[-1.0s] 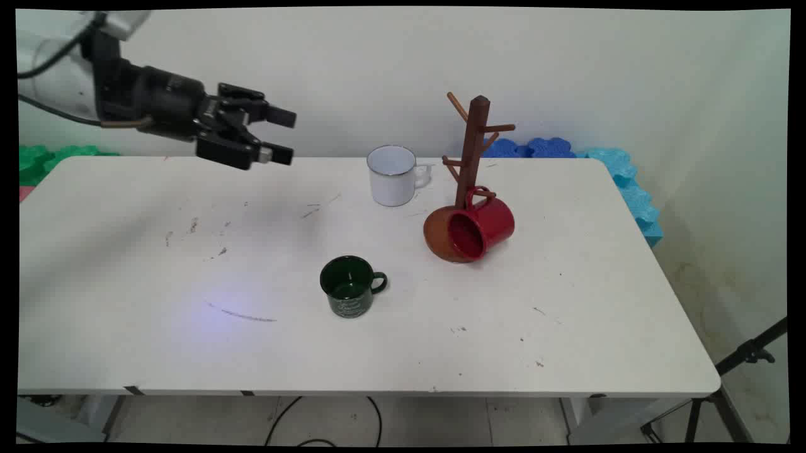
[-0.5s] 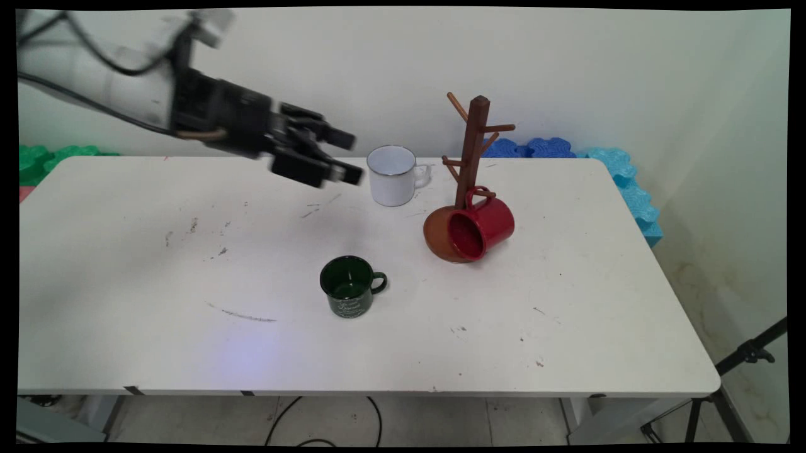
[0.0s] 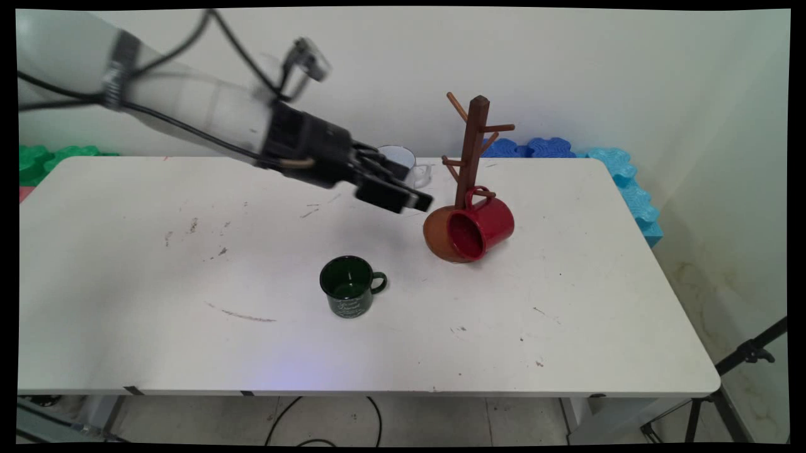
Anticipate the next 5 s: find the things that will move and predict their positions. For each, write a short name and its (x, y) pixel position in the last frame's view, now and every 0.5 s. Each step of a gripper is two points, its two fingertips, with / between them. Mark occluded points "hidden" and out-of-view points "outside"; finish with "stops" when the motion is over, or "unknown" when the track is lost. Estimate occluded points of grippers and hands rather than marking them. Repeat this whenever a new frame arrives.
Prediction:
red mug: (481, 226) (481, 226) (481, 226) (481, 226) (481, 226) (481, 226) (484, 225) (491, 220) (495, 217) (501, 214) (507, 214)
black robot gripper: (429, 204)/(407, 172) (461, 233)/(433, 204) (478, 248)/(446, 220) (491, 259)/(458, 232) (503, 264)/(469, 238) (513, 261)/(480, 235) (516, 255)/(490, 234) (514, 243)/(503, 234) (513, 238)/(508, 233) (518, 235)/(513, 230) (523, 235)/(518, 230)

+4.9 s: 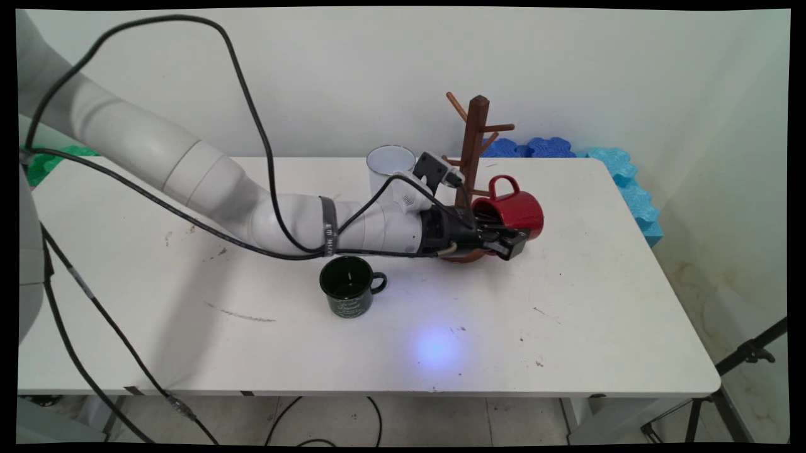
red mug: (509, 214) (502, 213) (496, 213) (469, 200) (430, 184) (383, 172) (343, 169) (317, 177) (308, 194) (310, 209) (315, 216)
black robot gripper: (525, 235)/(520, 230) (518, 236)/(513, 230) (511, 236)/(506, 230) (481, 227)/(477, 221) (437, 213)/(435, 206) (385, 201)/(384, 194) (341, 196)/(340, 189) (311, 201)/(311, 194) (303, 217)/(304, 209) (304, 230)/(306, 222) (307, 237)/(309, 228)

